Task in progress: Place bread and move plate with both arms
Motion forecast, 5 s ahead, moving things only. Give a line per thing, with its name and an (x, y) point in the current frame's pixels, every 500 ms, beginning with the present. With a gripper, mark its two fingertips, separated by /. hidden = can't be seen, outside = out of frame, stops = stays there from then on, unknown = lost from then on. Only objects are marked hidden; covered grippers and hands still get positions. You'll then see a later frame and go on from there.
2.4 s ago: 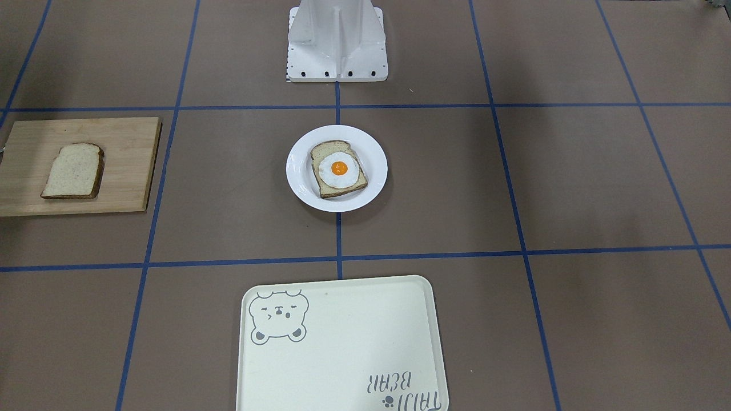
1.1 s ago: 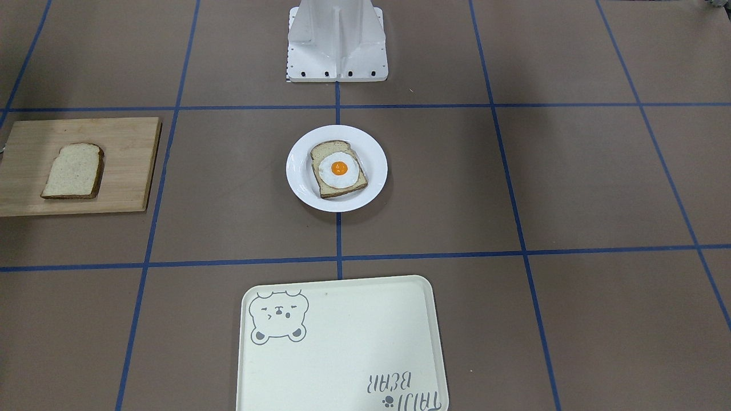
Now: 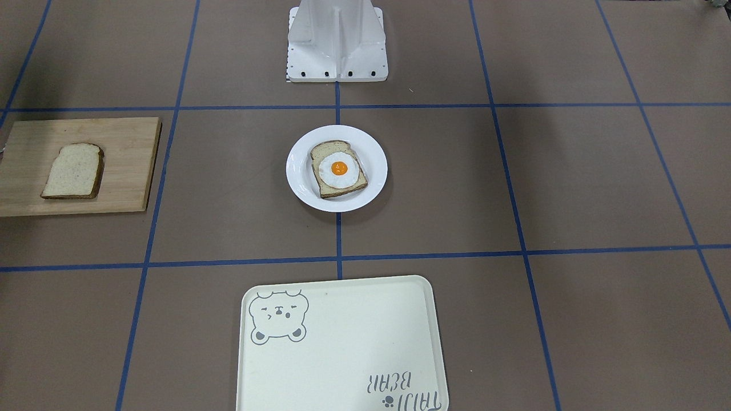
plain bread slice: (73, 170) (73, 170) (73, 170) (73, 170) (73, 170) (74, 170) (76, 169) (76, 170) (79, 172) (106, 177) (133, 181)
robot's right gripper: outside outside (38, 181)/(7, 184) (66, 180)/(40, 183) (72, 180)/(49, 183) (69, 182)/(50, 184) (62, 184)/(58, 185) (52, 178)/(49, 178) (50, 175)/(50, 175) (61, 175)/(61, 175) (90, 185)/(89, 185)

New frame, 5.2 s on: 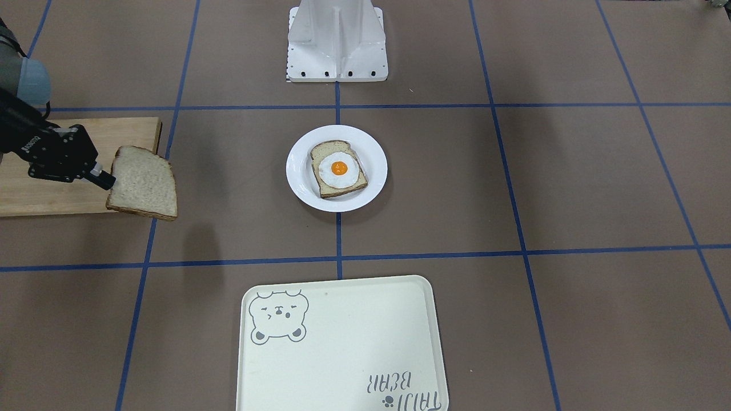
plain bread slice: (143, 183) (259, 169) (293, 164) (317, 159) (338, 155) (340, 162) stops
robot's left gripper: outside outside outside outside outside outside outside outside (684, 176)/(640, 155) (545, 178)/(510, 160) (457, 165)/(425, 150)
robot's right gripper: (113, 186)/(113, 186) (236, 171)/(235, 171) (326, 138)/(326, 139) (331, 137)/(330, 138) (320, 160)/(319, 160) (320, 172)/(318, 174) (328, 166)/(304, 182) (248, 220)/(206, 237) (96, 273)/(41, 282) outside outside

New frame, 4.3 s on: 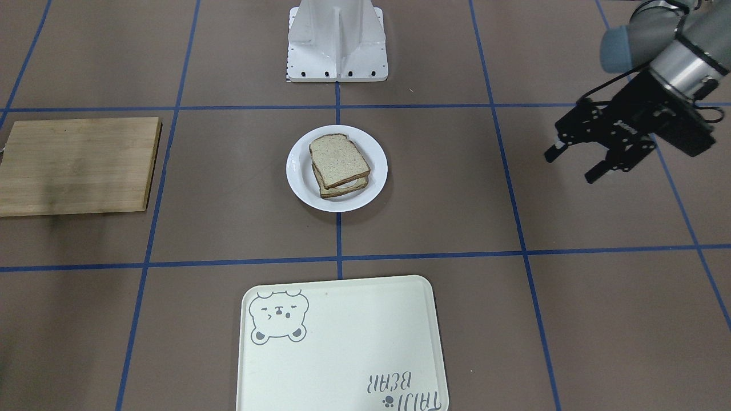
robot's left gripper: (585, 180)/(547, 161) (481, 169)/(449, 153) (421, 153)/(391, 141) (389, 146)/(362, 135) (376, 145)/(354, 133) (374, 148)/(356, 138) (377, 152)/(359, 143) (380, 156)/(362, 147) (379, 159)/(362, 152) (371, 159)/(360, 154) (368, 159)/(361, 156)

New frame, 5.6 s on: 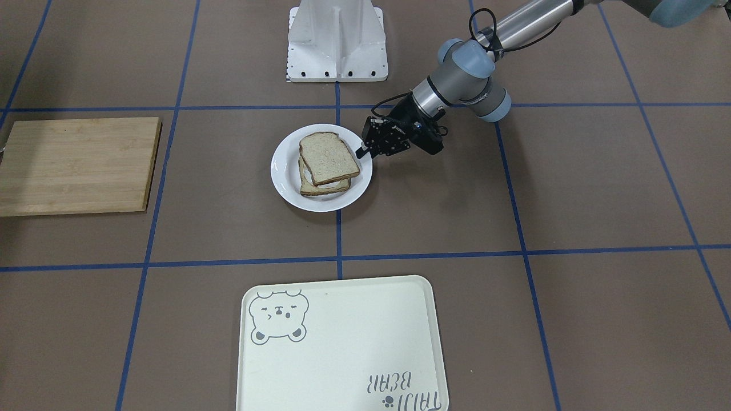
plain bread slice: (328, 159) (326, 164) (324, 170) (326, 201) (333, 262) (336, 311) (337, 345) stops
round white plate: (322, 168) (322, 174) (321, 180) (325, 213) (334, 273) (340, 320) (343, 352) stops
bread slice with fried egg: (323, 169) (323, 176) (322, 183) (326, 215) (335, 274) (341, 322) (344, 354) stops
robot's left gripper: (363, 161)/(356, 157) (355, 155)/(354, 154) (354, 156)/(353, 156) (366, 178)/(365, 178) (372, 230)/(371, 231) (371, 282)/(371, 283) (365, 307)/(364, 309) (376, 274)/(360, 284) (384, 212)/(359, 213) (405, 184)/(364, 173) (462, 190)/(418, 181)

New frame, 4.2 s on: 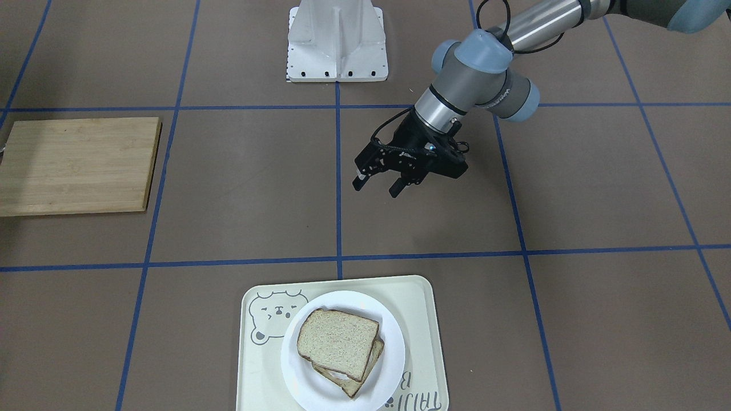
robot's left gripper: (389, 198)/(357, 192) (425, 186)/(383, 176) (500, 187)/(454, 179) (640, 182)/(581, 175) outside/(677, 158) outside/(703, 133) outside/(718, 117) outside/(714, 105) stops

